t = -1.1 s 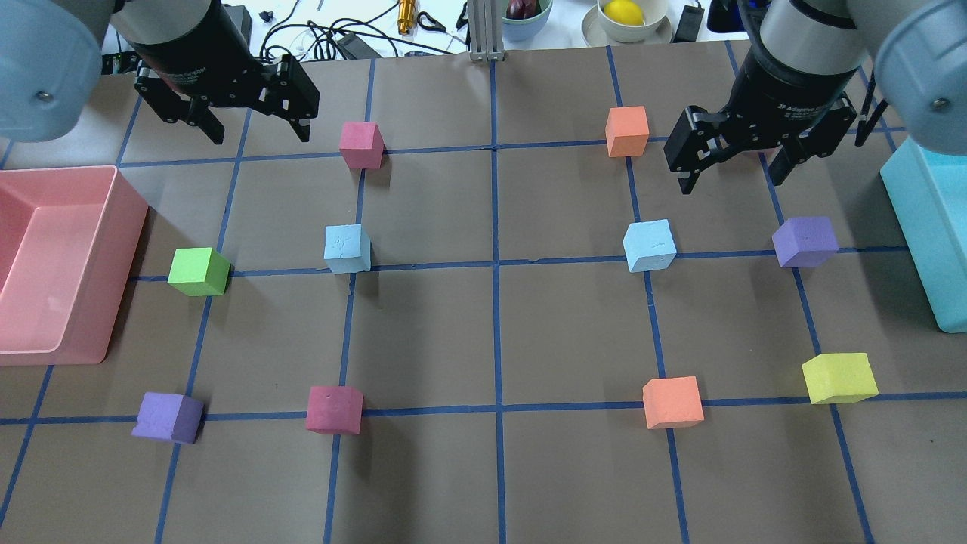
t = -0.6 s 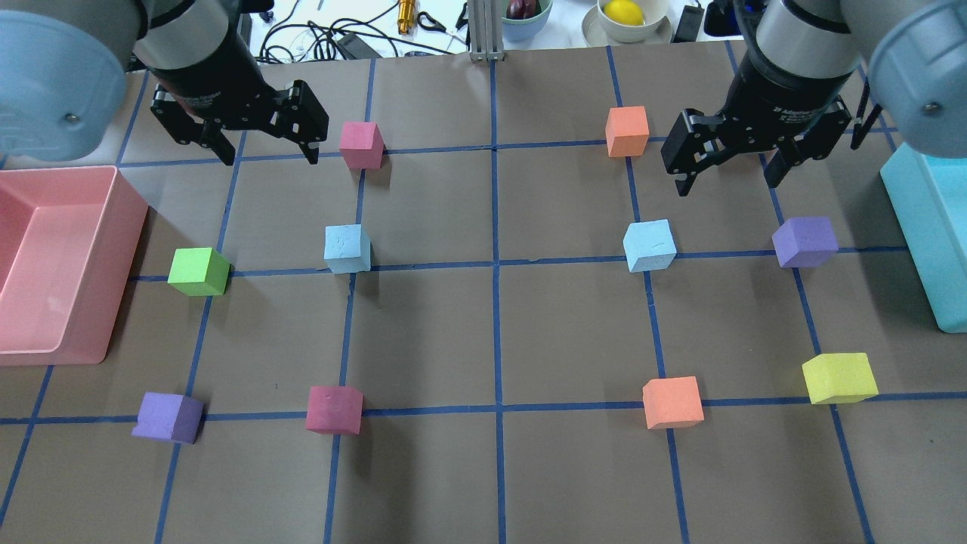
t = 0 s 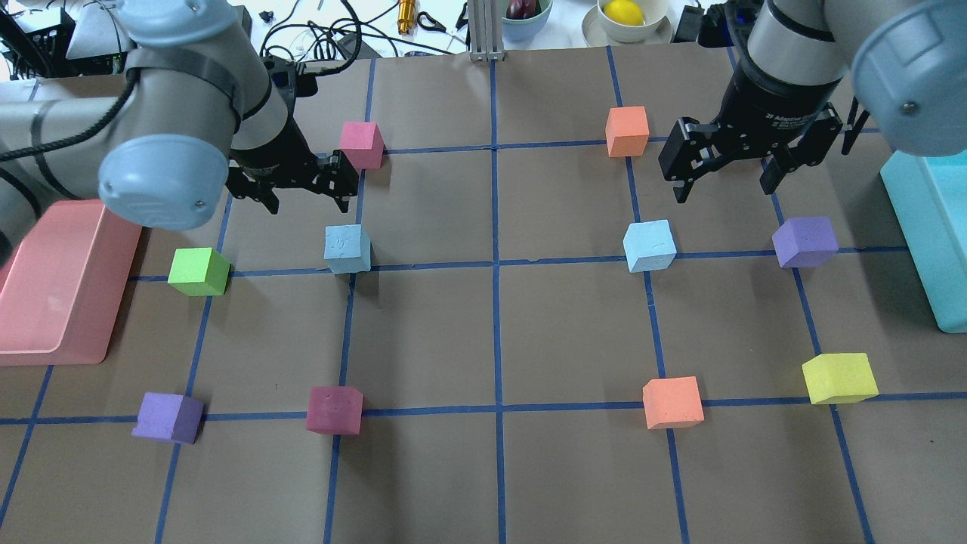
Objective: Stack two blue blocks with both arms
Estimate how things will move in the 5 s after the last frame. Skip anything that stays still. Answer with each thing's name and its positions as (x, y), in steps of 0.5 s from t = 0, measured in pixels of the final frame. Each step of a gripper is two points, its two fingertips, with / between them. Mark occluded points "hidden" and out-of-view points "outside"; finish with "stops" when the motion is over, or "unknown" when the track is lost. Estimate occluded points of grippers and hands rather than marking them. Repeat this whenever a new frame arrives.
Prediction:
light blue block: (348, 248) (348, 248) (348, 248) (348, 248) (348, 248) (345, 246) (337, 240) (330, 235) (325, 236) (327, 236) (360, 242)
light blue block: (650, 245) (650, 245) (650, 245) (649, 244) (648, 241) (622, 248) (564, 271) (505, 293) (500, 313) stops
robot's left gripper: (279, 208)/(343, 206) (305, 235)/(362, 233) (319, 243)/(372, 242) (323, 244)/(375, 243) (322, 243)/(372, 243) (329, 242)/(367, 243) (329, 237)/(356, 237) (319, 230)/(346, 230) (316, 232)/(345, 232) (315, 229)/(344, 229) (345, 233)/(376, 233)
robot's right gripper: (681, 196)/(760, 189) (655, 200)/(721, 194) (632, 213)/(687, 205) (627, 247)/(678, 237) (632, 245)/(667, 236) (608, 234)/(641, 230) (519, 262)/(553, 263) (488, 288)/(519, 289) (486, 307)/(517, 308) (478, 304)/(525, 306) (491, 257)/(551, 262)

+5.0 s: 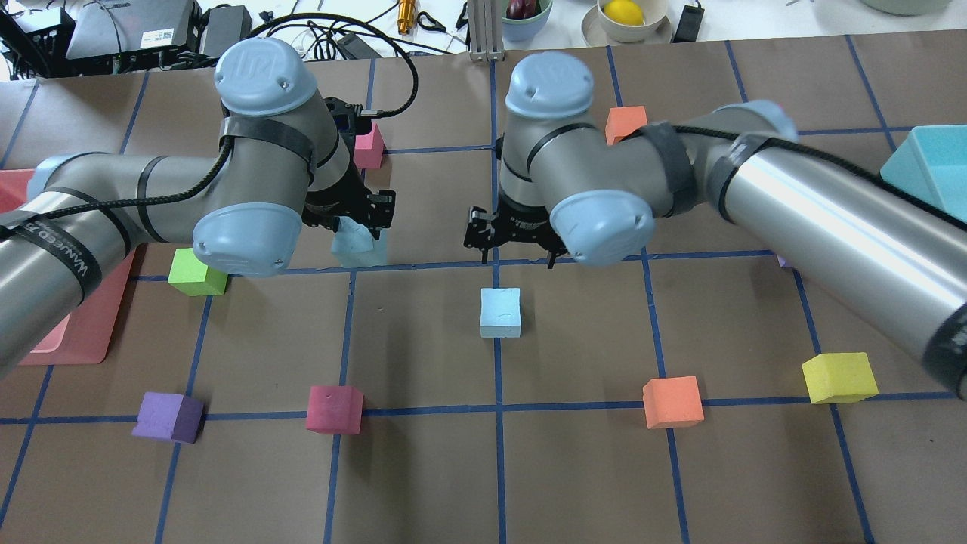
light blue block: (360, 242) (402, 255) (439, 269) (476, 284) (501, 294) stops
robot's left gripper: (345, 233)/(376, 233) (401, 251)/(432, 248) (471, 273)/(502, 268) (487, 291)/(518, 287) (482, 284)/(513, 281) (481, 281)/(511, 278) (481, 286)/(511, 283) (478, 292)/(523, 286) (471, 274)/(532, 265) (357, 210)/(424, 208) (250, 173)/(323, 175)
robot's right gripper: (491, 257)/(551, 262) (605, 170)/(671, 177) (687, 143)/(762, 143) (684, 150)/(760, 151) (676, 164)/(756, 163) stops

